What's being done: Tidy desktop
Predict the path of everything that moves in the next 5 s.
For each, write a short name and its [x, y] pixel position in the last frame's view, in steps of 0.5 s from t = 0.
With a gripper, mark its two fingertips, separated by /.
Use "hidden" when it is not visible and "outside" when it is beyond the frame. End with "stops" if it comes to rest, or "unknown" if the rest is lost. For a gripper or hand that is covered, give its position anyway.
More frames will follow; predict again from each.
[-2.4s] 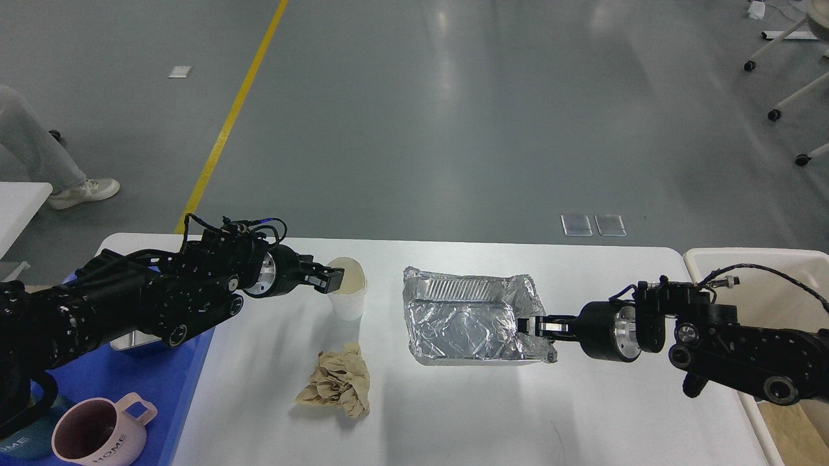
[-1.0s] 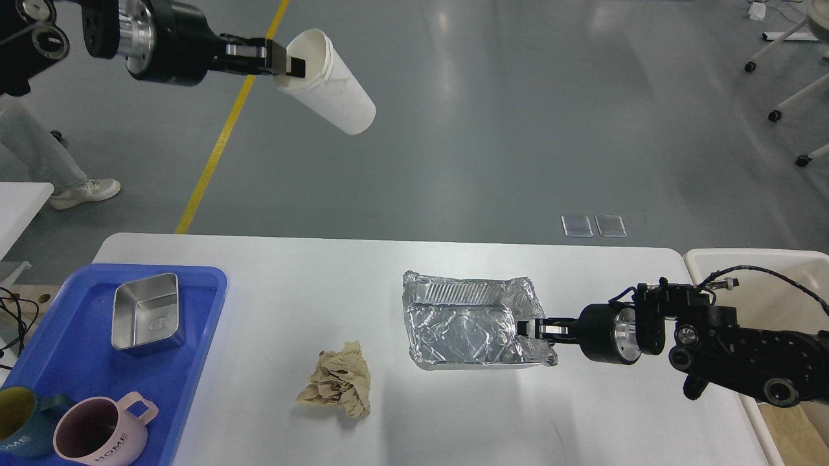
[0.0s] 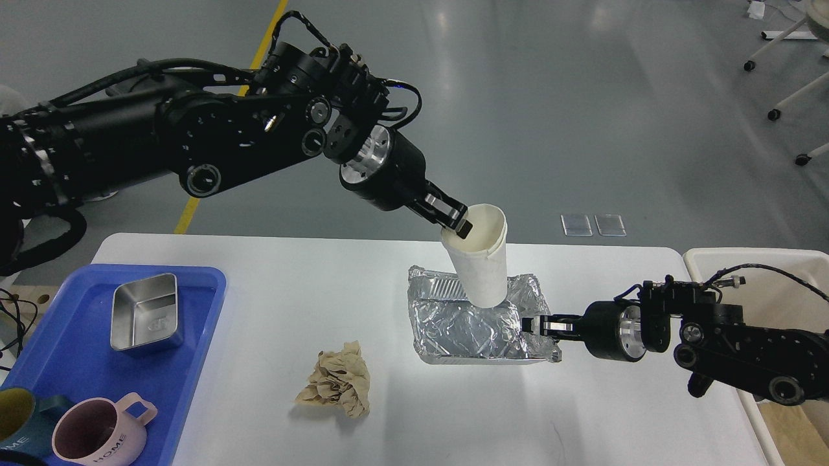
white paper cup: [478, 255] [486, 284] [509, 289] [520, 290] [523, 291] [523, 293] [523, 294] [522, 294] [522, 294] [525, 299] [529, 298]
robot's left gripper: [469, 220]/[468, 220] [478, 266]/[476, 264] [506, 269]/[489, 257] [534, 256]/[495, 232] [427, 171]/[390, 160] [308, 246]/[273, 238] [204, 251]/[166, 243] [70, 186]/[26, 180] [130, 215]/[88, 209] [271, 335]/[234, 322] [332, 357]/[296, 343]

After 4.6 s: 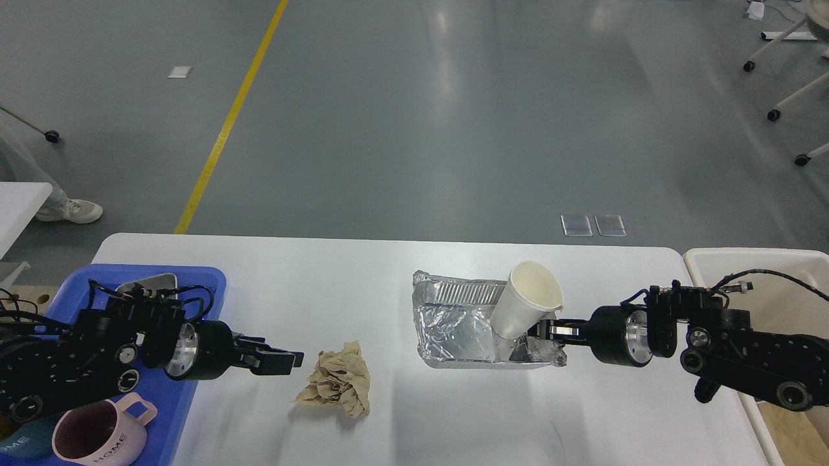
white paper cup: [526, 300] [530, 298] [535, 295] [535, 296] [531, 296] [534, 295] [531, 294] [531, 294] [531, 292] [533, 291] [546, 289]
aluminium foil tray: [486, 321] [491, 318] [495, 316] [495, 316] [491, 317] [493, 316] [492, 315] [492, 315] [491, 312] [493, 314] [506, 303]
crumpled brown paper: [337, 381] [337, 381] [348, 384] [313, 349] [281, 187] [402, 221] [465, 282] [460, 301] [464, 298] [471, 316] [484, 310]
robot's left gripper: [296, 352]/[259, 338] [342, 362]/[307, 348] [354, 375]/[352, 374] [325, 352]/[325, 352] [260, 184]/[259, 183] [414, 215]/[413, 214] [474, 271]/[473, 270] [472, 291]/[470, 290] [479, 299]/[459, 287] [491, 289]/[455, 268] [480, 123]/[440, 133]
robot's right gripper: [525, 326]/[525, 326] [529, 324]/[529, 324] [533, 322]/[533, 322] [533, 322]/[533, 322] [530, 322]/[530, 322] [532, 322]/[532, 322] [530, 321]/[530, 321] [529, 320]/[529, 320] [527, 318]/[527, 318] [531, 317]/[531, 317] [542, 312]/[542, 312]

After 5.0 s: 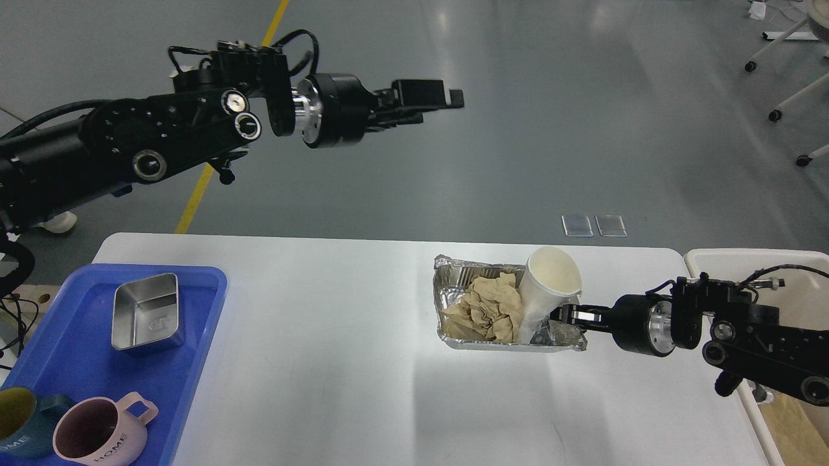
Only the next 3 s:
white paper cup: [547, 289] [642, 250] [777, 325] hidden [798, 384] hidden hidden
aluminium foil tray: [506, 303] [594, 250] [742, 299] [809, 331] [777, 382] stops
crumpled brown paper: [484, 309] [581, 243] [742, 291] [810, 322] [755, 373] hidden hidden
robot's left gripper: [476, 116]/[436, 127] [287, 45]/[278, 86] [192, 54]/[210, 104] [175, 49]/[207, 96] [166, 57]/[206, 102] [161, 63]/[205, 106] unknown
robot's right gripper: [543, 312]/[543, 312] [628, 277]/[628, 277] [773, 350]/[773, 350] outside outside outside/[824, 362] unknown

